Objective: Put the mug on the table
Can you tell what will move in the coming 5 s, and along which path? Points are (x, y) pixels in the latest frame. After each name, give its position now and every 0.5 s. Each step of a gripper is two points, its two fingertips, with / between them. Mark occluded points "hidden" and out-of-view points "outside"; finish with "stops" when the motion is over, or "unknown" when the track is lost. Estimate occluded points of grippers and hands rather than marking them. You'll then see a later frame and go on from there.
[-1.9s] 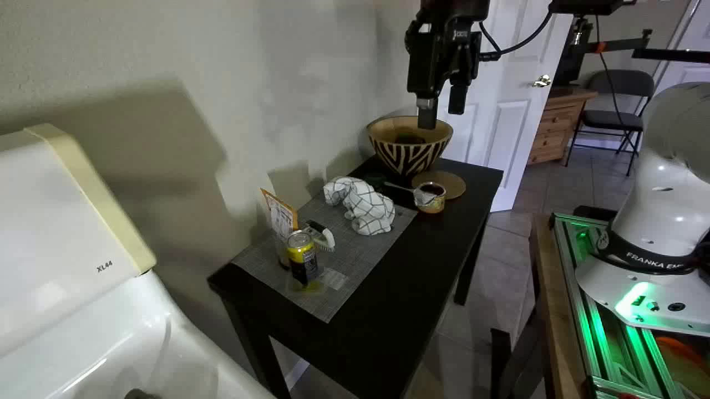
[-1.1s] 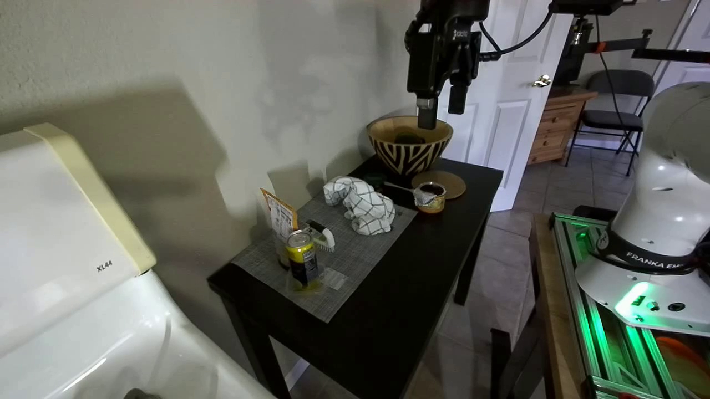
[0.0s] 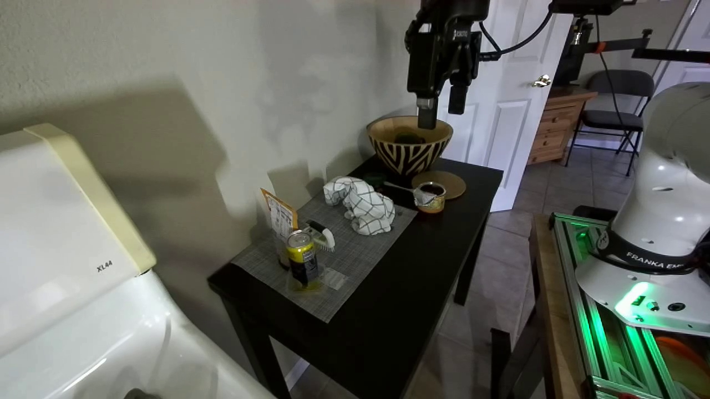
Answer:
gripper: (454, 113)/(428, 127) (454, 113)/(428, 127) (454, 113)/(428, 127) (454, 113)/(428, 127) (454, 113)/(428, 127) (454, 113)/(428, 127) (418, 117)/(392, 127) (377, 132)/(365, 145) (371, 124)/(364, 135) (377, 118)/(373, 130) (406, 114)/(401, 127)

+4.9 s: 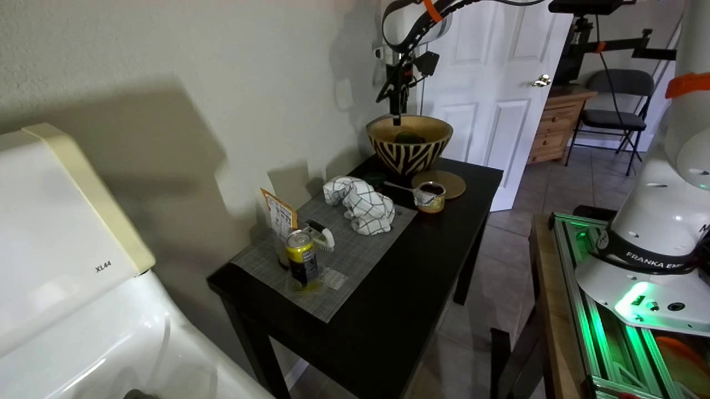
dark green mug: (408, 149) (408, 149) (408, 149) (408, 149) (408, 149) (408, 149) (408, 149) (409, 147) (413, 141) (415, 134) (409, 128)
gripper: (403, 113)/(398, 125) (413, 130)/(402, 144) (416, 124)/(401, 136) (412, 128)/(398, 140) (412, 130)/(401, 142) (410, 140)/(402, 151) (403, 142)/(399, 147) (403, 143)/(399, 149) (409, 143)/(408, 144) (412, 135)/(411, 136) (405, 128)/(404, 129)

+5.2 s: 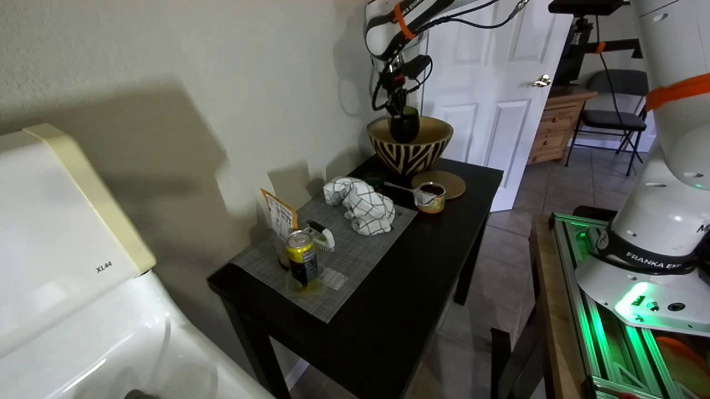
dark green mug: (405, 125) (398, 112) (401, 115) (406, 120) (410, 125) (412, 133) (415, 142) (419, 155) (418, 185) (413, 214) (402, 223)
gripper: (402, 122)/(402, 124) (397, 107)/(397, 108) (394, 98)/(394, 99) (410, 107)/(410, 108) (418, 117)/(419, 117) (419, 122)/(420, 123) (426, 132)/(428, 133) (436, 142)/(439, 143) (438, 173)/(442, 174) (431, 212)/(434, 213) (419, 230)/(422, 232)

